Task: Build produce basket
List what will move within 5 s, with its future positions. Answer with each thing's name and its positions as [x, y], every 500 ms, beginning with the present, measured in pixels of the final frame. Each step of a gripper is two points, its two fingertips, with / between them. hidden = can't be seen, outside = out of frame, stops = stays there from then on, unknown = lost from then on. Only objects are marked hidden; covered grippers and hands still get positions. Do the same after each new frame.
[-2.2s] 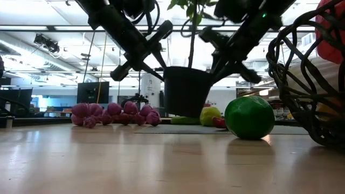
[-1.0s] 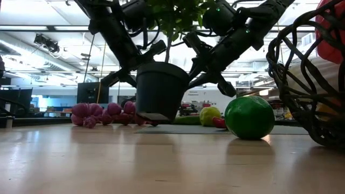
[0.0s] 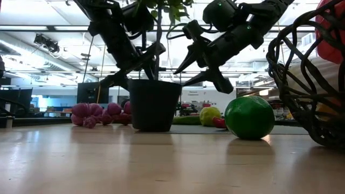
red chili pepper: [225, 123] [225, 123] [225, 123] [225, 123] [225, 123] [225, 123] [226, 124] [223, 114] [243, 30] hidden hidden
robot's left gripper: [143, 100]/[158, 91] [143, 100]/[156, 92] [135, 102]/[150, 89] [126, 93]/[139, 79] [108, 90]/[122, 79] [101, 89]/[115, 82] [101, 88]/[115, 81] [101, 88]/[115, 80] [100, 88]/[115, 81] [98, 89]/[113, 81] [107, 60]/[119, 52]
robot's right gripper: [176, 74]/[183, 85] [176, 72]/[183, 83] [176, 72]/[183, 84] [181, 66]/[192, 83] [218, 88]/[238, 99] [217, 115]/[240, 123] [220, 119]/[234, 124] [220, 112]/[223, 113] [234, 31]/[235, 33] outside outside

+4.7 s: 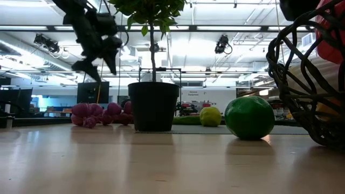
robot's left gripper: [101, 84]/[115, 75] [107, 46]/[119, 37] [109, 1]/outside outside outside outside outside outside stops
robot's right gripper: outside outside [258, 41]/[271, 60] [211, 67]/[227, 81] [189, 85]/[204, 103] [180, 77]/[192, 98] [193, 77]/[208, 80] [203, 108]/[221, 109] [202, 108]/[221, 108] [201, 108]/[220, 109] [206, 118]/[224, 116]

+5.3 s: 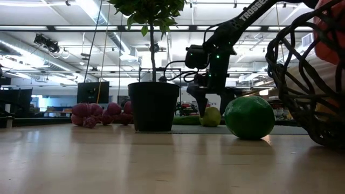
yellow-green pear: [210, 117] [225, 89] [239, 61] [253, 33] hidden hidden [303, 59] stops
robot's left gripper: outside outside outside outside outside outside outside outside outside outside [115, 0]/outside
robot's right gripper: [203, 116]/[222, 115] [204, 116]/[219, 115] [212, 83]/[225, 85] [248, 24]/[261, 37] outside outside outside outside/[270, 14] [250, 5]/[234, 26] [248, 23]/[236, 51] [242, 48]/[237, 73]

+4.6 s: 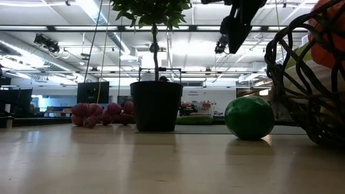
green lime: [250, 117] [250, 117] [250, 118] [248, 114] [252, 78] [269, 23] hidden hidden hidden hidden hidden
robot's left gripper: outside [115, 1]/outside [113, 2]/outside [112, 2]/outside [112, 2]/outside [113, 2]/outside [114, 2]/outside [111, 4]/outside [96, 15]/[103, 4] [97, 20]/[106, 12] [103, 45]/[113, 41]
robot's right gripper: [247, 24]/[235, 53] [240, 50]/[237, 75] [250, 88]/[241, 105] [255, 104]/[247, 118] [240, 68]/[238, 86] outside outside outside outside outside/[250, 10] [210, 32]/[225, 39]

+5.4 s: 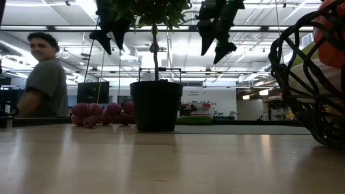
robot's left gripper: [109, 54]/[120, 49] [114, 76]/[123, 72] [115, 90]/[123, 86] [118, 91]/[126, 86] [118, 97]/[125, 92] [118, 97]/[125, 92] [119, 97]/[126, 92] [122, 98]/[130, 93] [120, 97]/[128, 93] [114, 93]/[125, 89] [111, 81]/[122, 76]
robot's right gripper: [203, 55]/[214, 64] [193, 72]/[204, 80] [186, 80]/[197, 88] [183, 79]/[193, 86] [183, 79]/[194, 86] [184, 81]/[195, 88] [184, 83]/[196, 90] [184, 82]/[196, 90] [183, 82]/[196, 90] [183, 83]/[197, 90] [188, 93]/[203, 99]

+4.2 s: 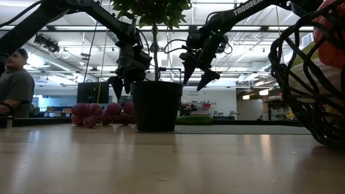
robot's left gripper: [118, 97]/[126, 92] [113, 88]/[123, 84] [110, 75]/[120, 71] [105, 50]/[117, 43] [101, 26]/[115, 16] [131, 0]/outside [106, 18]/[119, 7] [105, 16]/[119, 4] [105, 16]/[118, 4] [104, 16]/[117, 4] [100, 17]/[114, 5]
robot's right gripper: [185, 83]/[198, 90] [186, 85]/[201, 92] [187, 95]/[201, 100] [190, 103]/[202, 104] [195, 100]/[199, 99] [195, 98]/[196, 95] [197, 95]/[203, 95] [194, 102]/[198, 102] [178, 98]/[185, 96] [167, 93]/[182, 102] [170, 96]/[185, 105]

